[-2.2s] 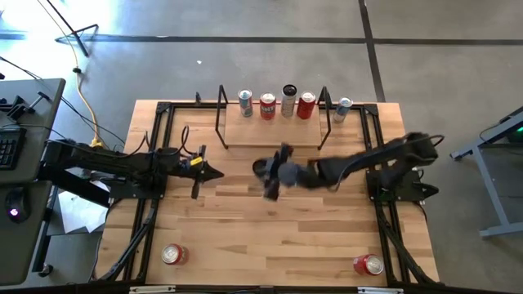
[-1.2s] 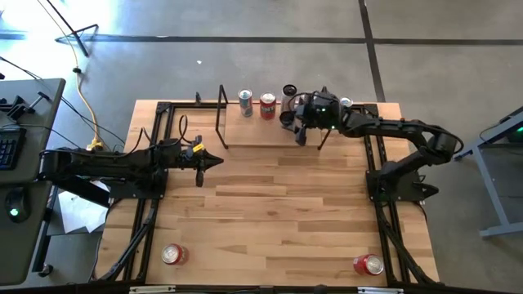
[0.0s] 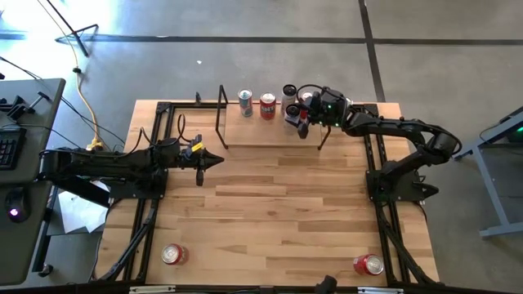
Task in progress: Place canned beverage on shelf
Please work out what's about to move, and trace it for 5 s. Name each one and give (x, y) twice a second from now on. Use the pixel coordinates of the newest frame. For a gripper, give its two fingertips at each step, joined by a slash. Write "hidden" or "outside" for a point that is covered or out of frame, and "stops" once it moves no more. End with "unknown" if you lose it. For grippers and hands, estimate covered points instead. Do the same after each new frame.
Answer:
robot's right gripper: (286, 119)/(292, 106) (284, 119)/(290, 105) (281, 114)/(287, 99) (291, 112)/(292, 109) (292, 120)/(292, 119) (290, 108)/(290, 108) (282, 118)/(282, 118) (283, 119)/(283, 119) (279, 110)/(279, 110) (280, 121)/(280, 121) (291, 131)/(291, 131)

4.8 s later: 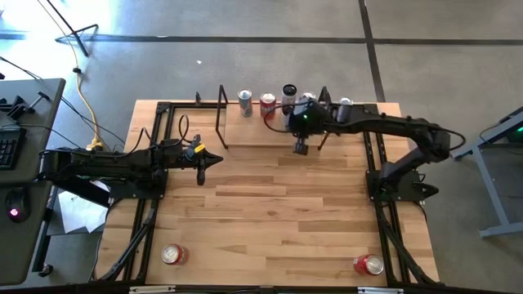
robot's right gripper: (288, 129)/(288, 129) (287, 127)/(287, 127) (286, 119)/(286, 119) (279, 118)/(279, 118) (269, 151)/(269, 151) (282, 182)/(282, 182) (311, 165)/(311, 165) (338, 139)/(338, 139) (337, 124)/(348, 120) (336, 155)/(339, 152) (341, 207)/(343, 205)

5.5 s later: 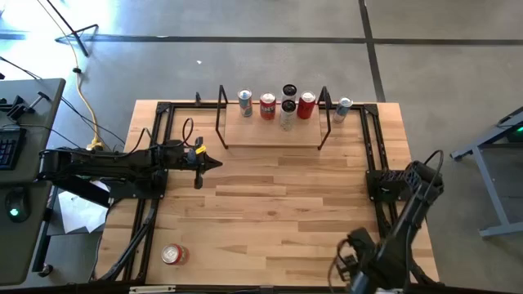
robot's left gripper: (223, 164)/(223, 164) (223, 171)/(223, 171) (222, 174)/(222, 174) stops
robot's right gripper: (357, 262)/(372, 257) (369, 267)/(387, 261) (367, 267)/(385, 260) (366, 268)/(383, 261) (367, 266)/(384, 259) stops

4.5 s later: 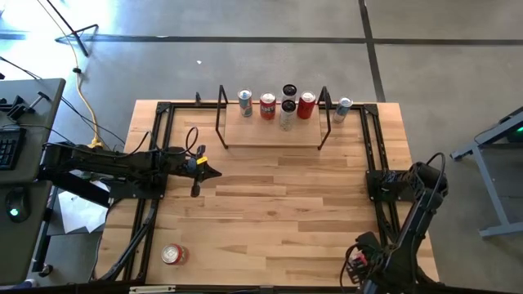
red soda can: (367, 261) (367, 261) (367, 261) (367, 261) (366, 261) (365, 261) (364, 249) (362, 236) (358, 227) (356, 221) (351, 213)
robot's right gripper: (366, 264)/(383, 257) (366, 263)/(383, 256) (366, 264)/(382, 255) (360, 265)/(376, 256) (368, 272)/(369, 271) (379, 281)/(379, 281) (361, 259)/(361, 259) (366, 262)/(366, 262) (378, 248)/(378, 248) (368, 229)/(368, 229) (362, 220)/(362, 220)

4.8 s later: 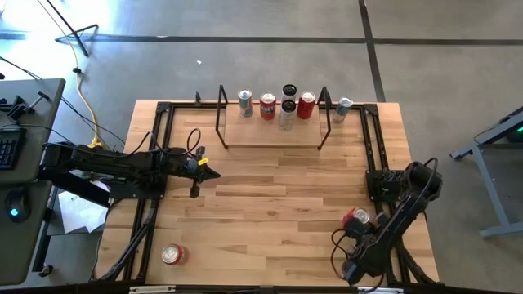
red soda can: (355, 218) (343, 204) (336, 196) (336, 196) (336, 196) (336, 196) (336, 196) (336, 196) (335, 195) (327, 192) (322, 190)
robot's left gripper: (220, 176)/(220, 176) (220, 176)/(220, 176) (220, 175)/(220, 175) (222, 166)/(222, 166) (215, 153)/(215, 153) (214, 162)/(214, 162) stops
robot's right gripper: (372, 230)/(372, 230) (348, 209)/(348, 209) (339, 216)/(339, 216) (338, 226)/(338, 226) (333, 222)/(333, 222) (332, 220)/(332, 220) (334, 222)/(336, 220) (341, 216)/(351, 208) (338, 204)/(348, 196) (328, 200)/(338, 191) (323, 193)/(334, 185)

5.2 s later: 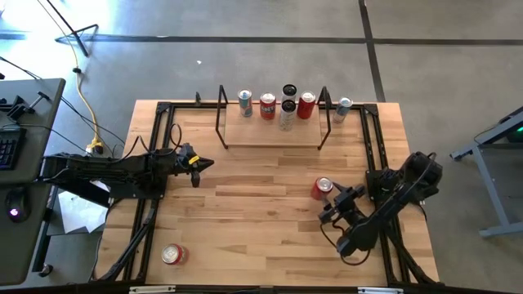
red soda can: (321, 189) (316, 183) (308, 179) (306, 179) hidden hidden (306, 180) (304, 180) (303, 180) (302, 180) (298, 180)
robot's right gripper: (322, 190)/(332, 182) (314, 185)/(325, 177) (308, 184)/(319, 177) (310, 181)/(320, 172) (315, 171)/(316, 170) (304, 178)/(313, 166) (302, 177)/(312, 164) (304, 180)/(313, 168) (301, 180)/(310, 168) (300, 181)/(309, 169) (299, 180)/(306, 169)

